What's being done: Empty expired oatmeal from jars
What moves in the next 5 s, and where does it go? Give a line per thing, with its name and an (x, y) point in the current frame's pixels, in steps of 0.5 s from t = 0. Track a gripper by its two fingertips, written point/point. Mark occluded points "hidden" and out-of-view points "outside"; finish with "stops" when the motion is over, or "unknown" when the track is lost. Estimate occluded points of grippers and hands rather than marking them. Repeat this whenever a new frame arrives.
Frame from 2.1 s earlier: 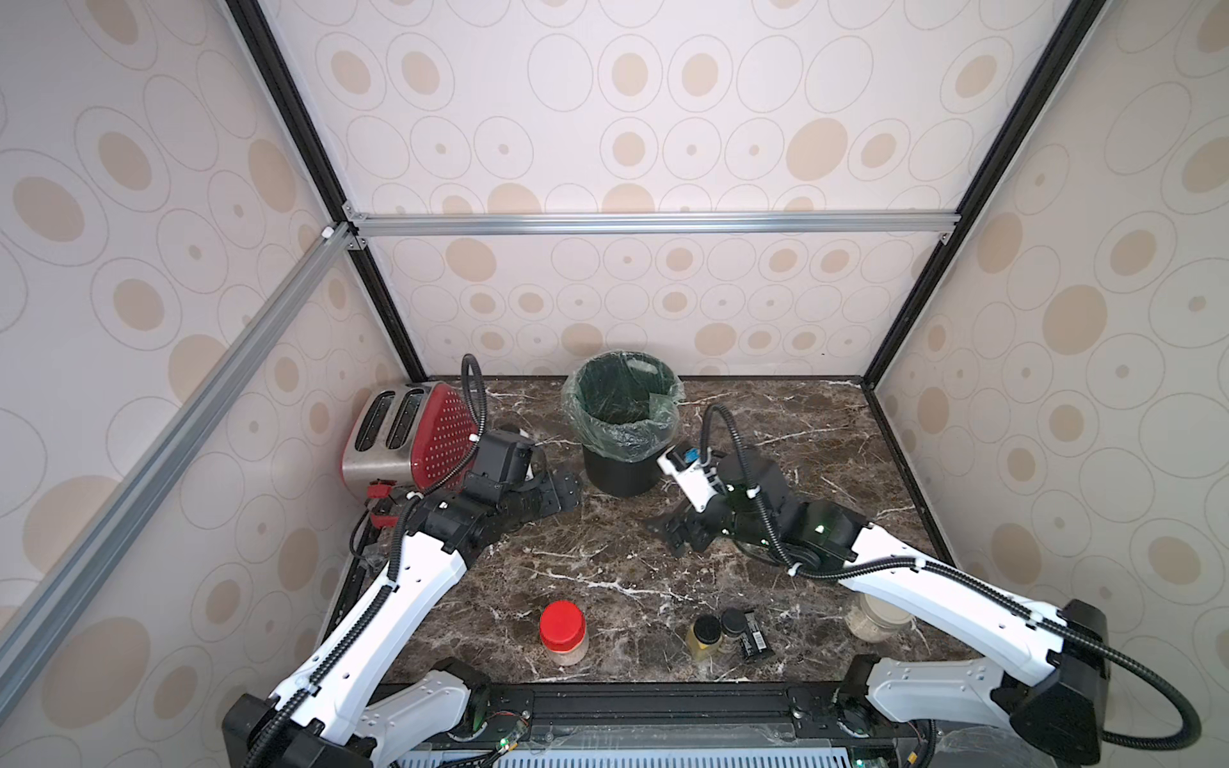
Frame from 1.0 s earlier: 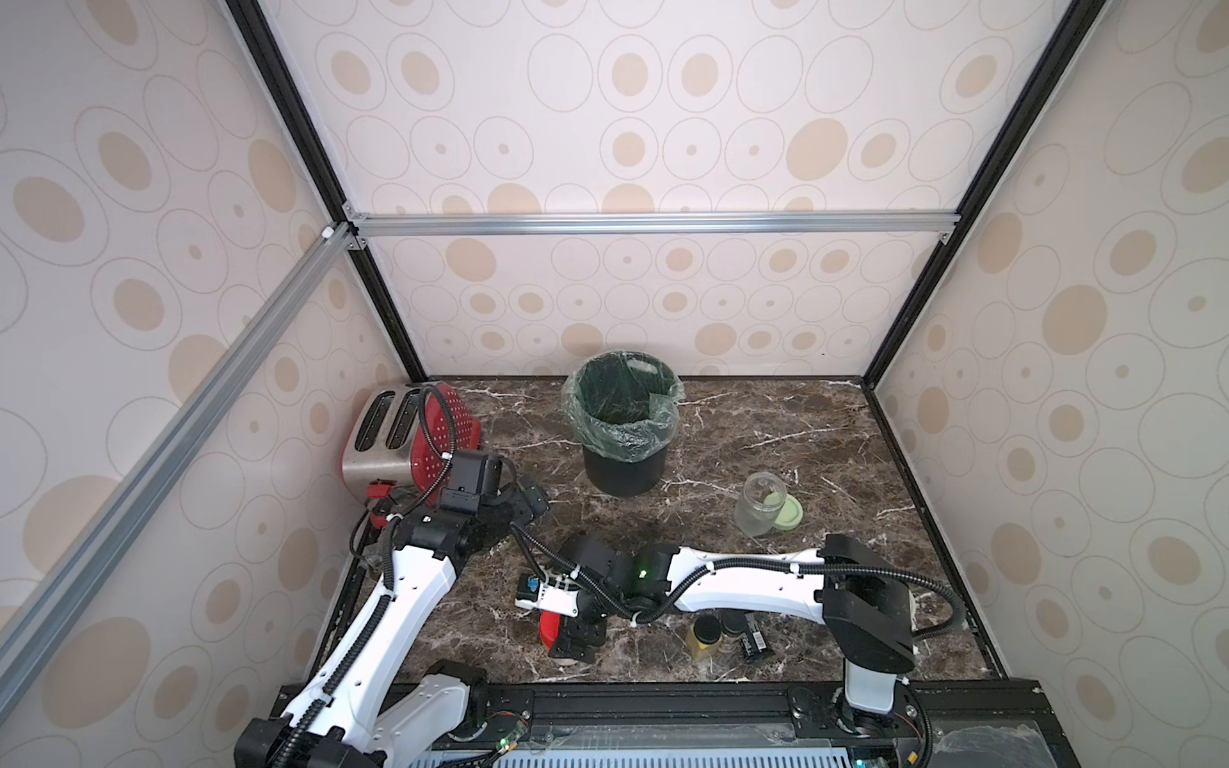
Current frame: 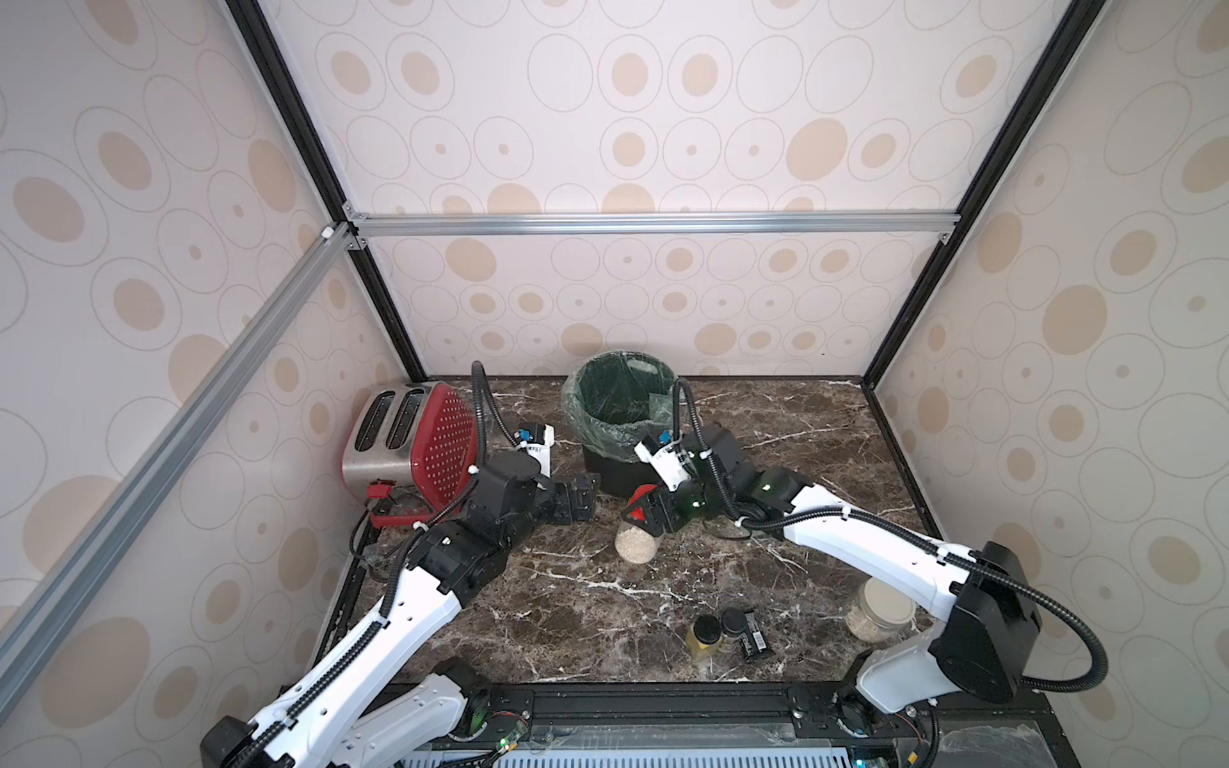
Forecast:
clear oatmeal jar: (641, 528) (641, 501) (639, 484) stops
red jar lid: (647, 503) (657, 476) (655, 453) stops
robot's left gripper: (545, 476)/(598, 478) (604, 493)/(646, 530) (618, 485)/(655, 520) (623, 480)/(654, 511) (624, 477)/(653, 512) (628, 476)/(657, 512) (627, 474)/(656, 511) (626, 475)/(655, 512) (627, 473)/(656, 510) (621, 470)/(652, 506) (617, 469)/(648, 504)
robot's right gripper: (620, 514)/(643, 497) (637, 473)/(656, 467) (632, 457)/(646, 452) (627, 462)/(640, 455) (625, 471)/(645, 460) (640, 469)/(665, 460) (639, 457)/(666, 452) (640, 451)/(657, 446) (642, 467)/(642, 439) (638, 442)/(655, 419) (647, 423)/(677, 416)

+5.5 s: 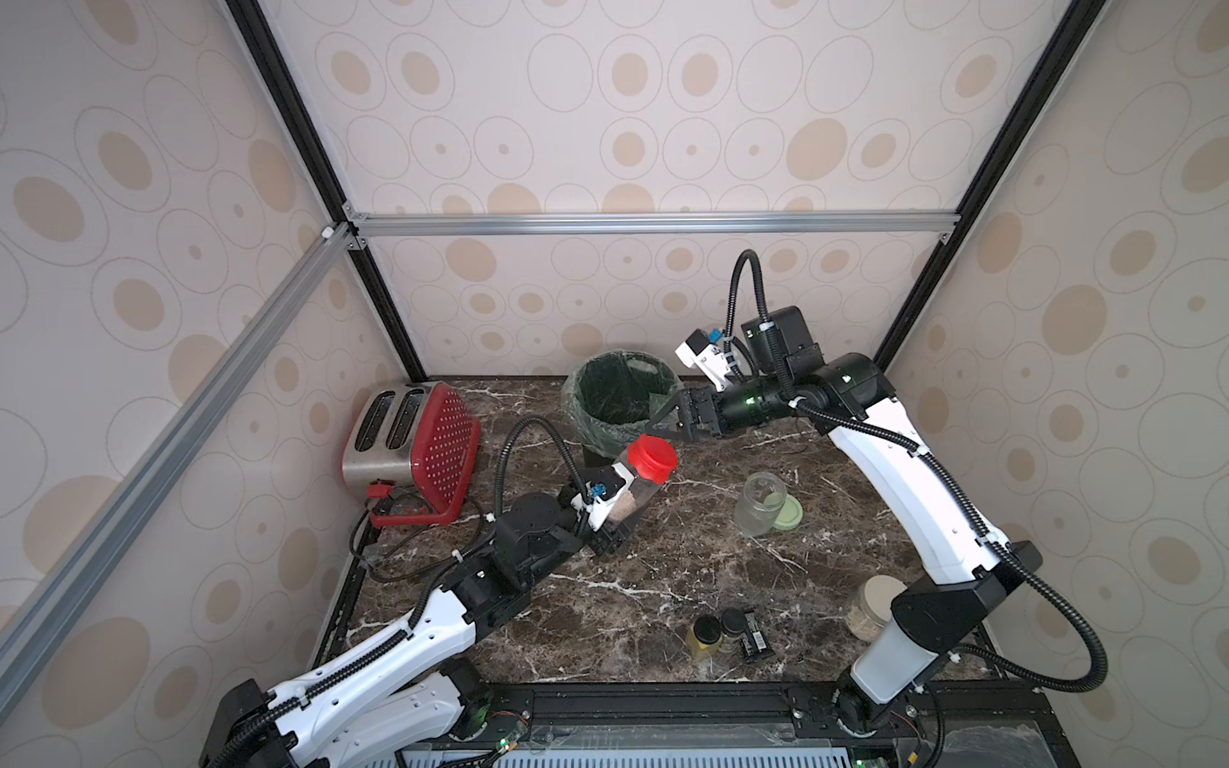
robot's right gripper: (640, 430)/(670, 427) (628, 446)/(657, 440) (632, 456)/(646, 444) (631, 459)/(626, 425) (628, 430)/(656, 418) (619, 444)/(650, 433) (622, 455)/(642, 445) (632, 480)/(629, 447) (629, 462)/(634, 418) (635, 420)/(668, 402) (620, 452)/(653, 432)

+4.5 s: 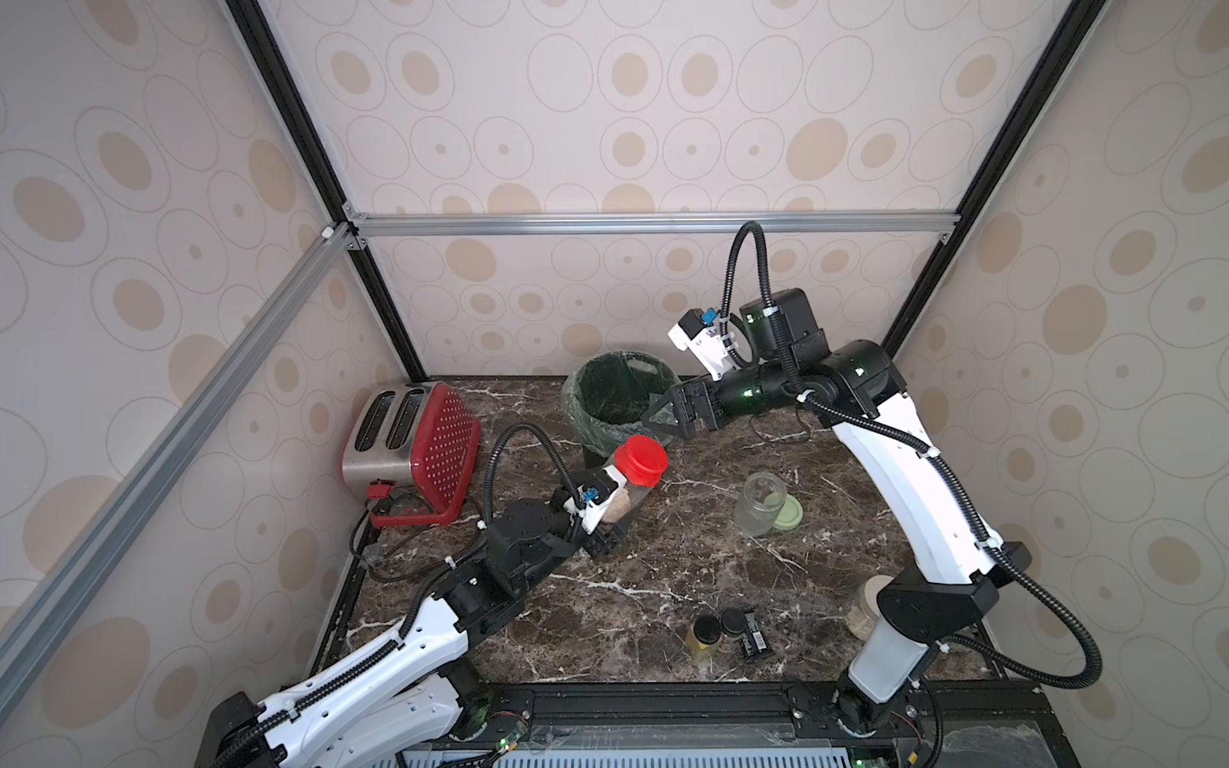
robot's right gripper: (635, 420)/(668, 402) (620, 452)/(653, 432) (621, 463)/(645, 447) (637, 479)/(639, 449) (634, 440)/(651, 405) (616, 445)/(650, 424) (617, 461)/(652, 439) (622, 469)/(637, 447) (649, 475)/(639, 436) (639, 455)/(637, 401) (622, 432)/(655, 410)

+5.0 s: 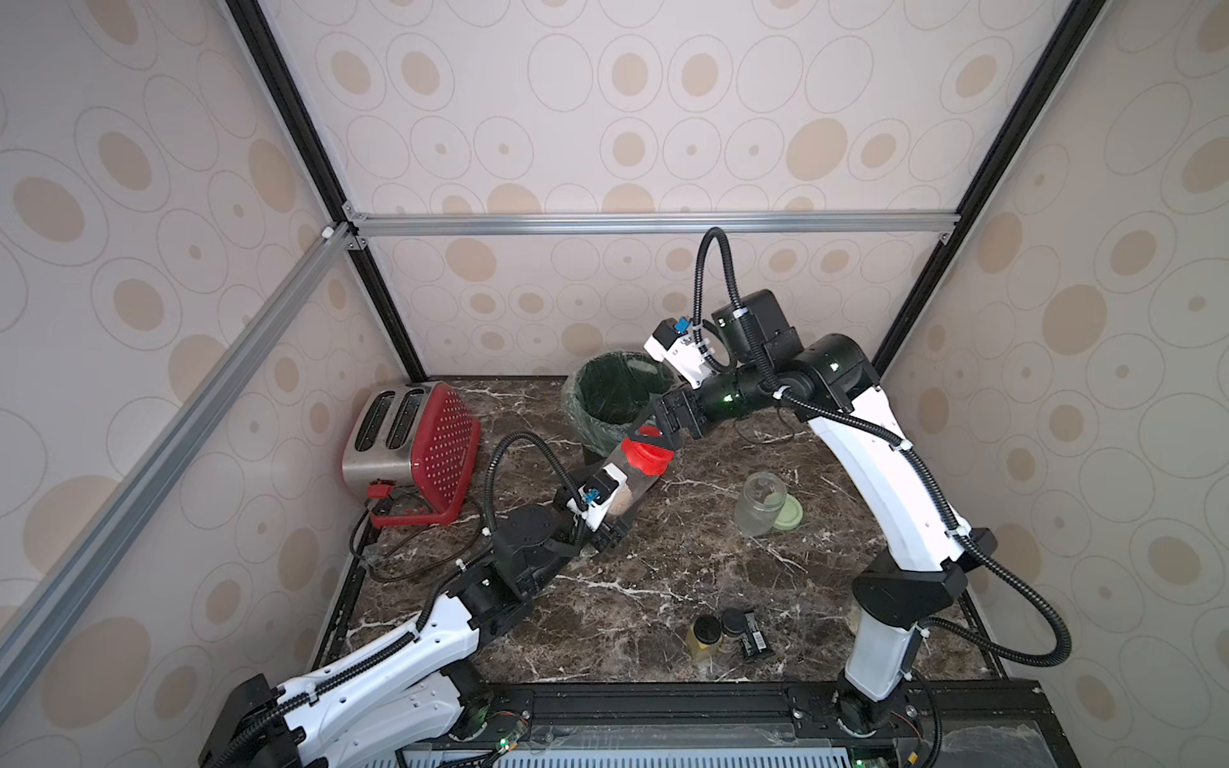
clear oatmeal jar: (628, 478) (626, 476) (626, 476) (632, 483) (619, 483) (599, 478) (600, 479) (604, 478) (613, 474) (645, 459) (643, 455)
red jar lid: (647, 451) (645, 449) (645, 449) (657, 458) (672, 457) (687, 477) (688, 521) (685, 531) stops
robot's left gripper: (608, 462)/(642, 494) (607, 461)/(642, 493) (607, 460)/(642, 492) (614, 471)/(647, 507) (596, 473)/(631, 504) (576, 474)/(615, 499) (580, 476)/(618, 501) (583, 477)/(621, 502) (592, 470)/(629, 497) (625, 454)/(658, 488) (625, 453)/(658, 487)
robot's right gripper: (622, 432)/(655, 410) (615, 448)/(645, 429) (623, 454)/(639, 436) (651, 479)/(639, 439) (654, 457)/(653, 424) (669, 485)/(688, 472) (672, 517)/(694, 508) (666, 524)/(694, 513) (670, 505)/(697, 491) (643, 491)/(657, 458) (625, 476)/(635, 453)

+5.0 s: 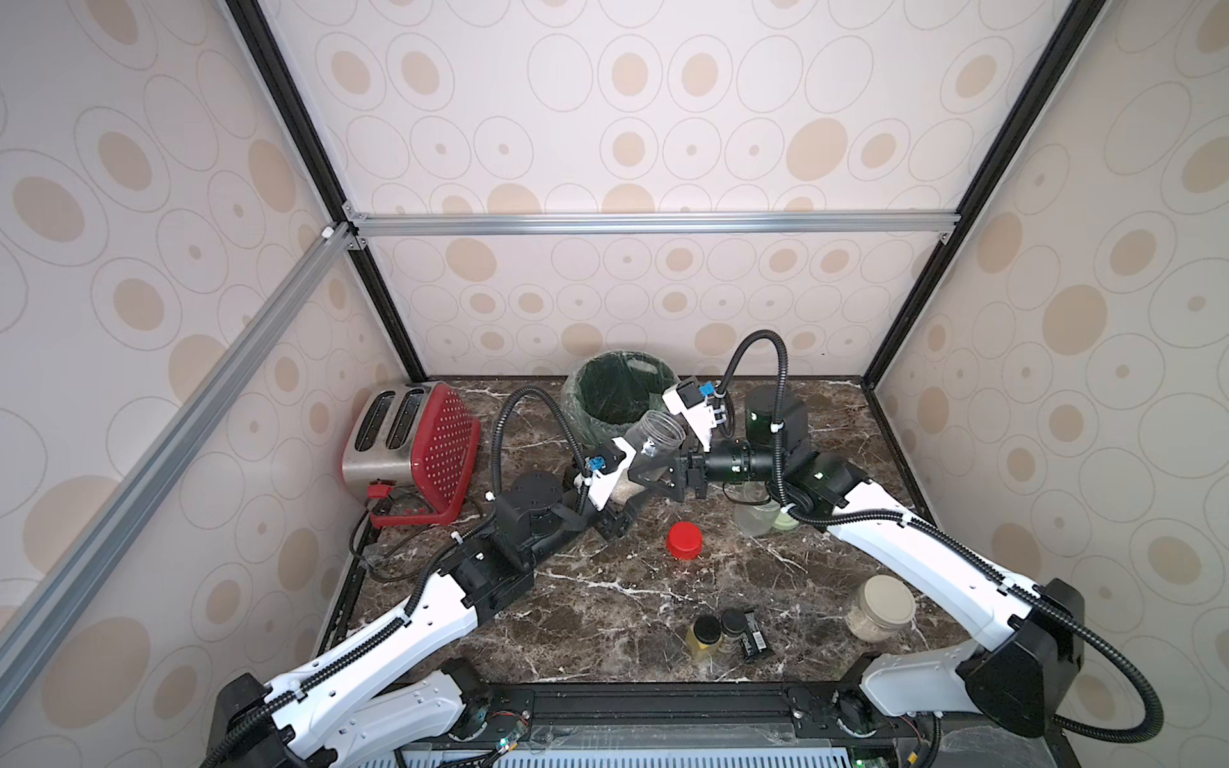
clear oatmeal jar: (643, 455) (639, 440) (642, 428) (643, 419) (642, 419) (633, 414) (618, 384) (626, 378) (618, 378) (605, 383) (608, 386)
robot's left gripper: (625, 453)/(658, 487) (612, 442)/(657, 488) (610, 429)/(650, 464) (613, 424)/(652, 460) (613, 424)/(649, 457) (598, 426)/(635, 455) (582, 394)/(623, 416) (593, 393)/(632, 411) (593, 390)/(633, 404) (579, 401)/(620, 405) (582, 402)/(623, 400)
robot's right gripper: (625, 476)/(635, 453) (622, 452)/(633, 441) (630, 426)/(638, 429) (629, 425)/(637, 429) (627, 427)/(636, 430) (641, 448)/(654, 443) (660, 447)/(683, 411) (656, 440)/(680, 392) (656, 430)/(679, 382) (655, 430)/(677, 382) (649, 430)/(665, 378)

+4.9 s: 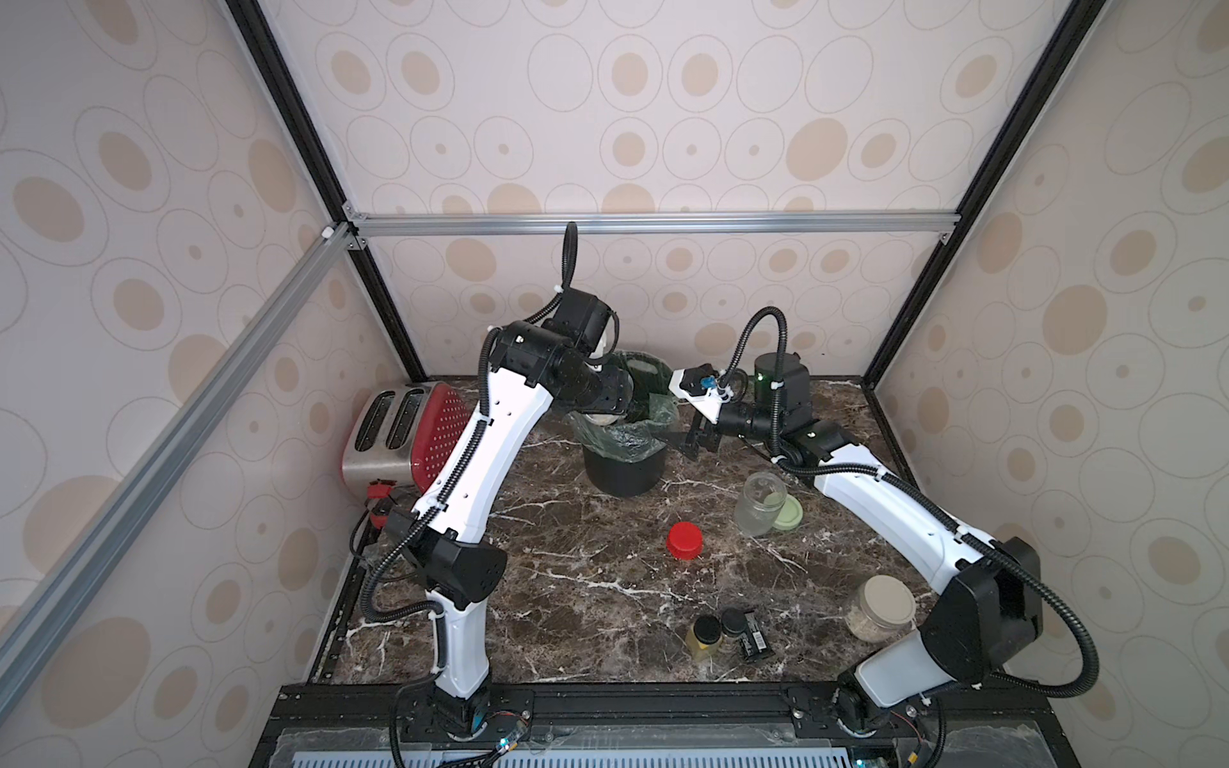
clear oatmeal jar: (607, 386) (613, 386) (614, 384) (615, 385) (616, 386) (616, 385) (616, 384) (616, 384) (613, 373) (613, 355) (611, 348)
robot's left gripper: (581, 403)/(622, 402) (592, 403)/(632, 396) (598, 403)/(637, 393) (603, 404)/(642, 392) (602, 406)/(640, 393) (604, 398)/(641, 386) (598, 393)/(648, 381) (583, 383)/(635, 373) (561, 374)/(617, 368) (542, 377)/(600, 373) (535, 398)/(592, 395)
robot's right gripper: (651, 432)/(668, 381) (638, 419)/(649, 367) (623, 414)/(630, 368) (615, 417)/(622, 366) (615, 417)/(621, 371) (617, 410)/(624, 368) (617, 406)/(622, 365) (611, 404)/(616, 365) (609, 408)/(614, 371) (603, 380)/(614, 348) (599, 369)/(617, 344)

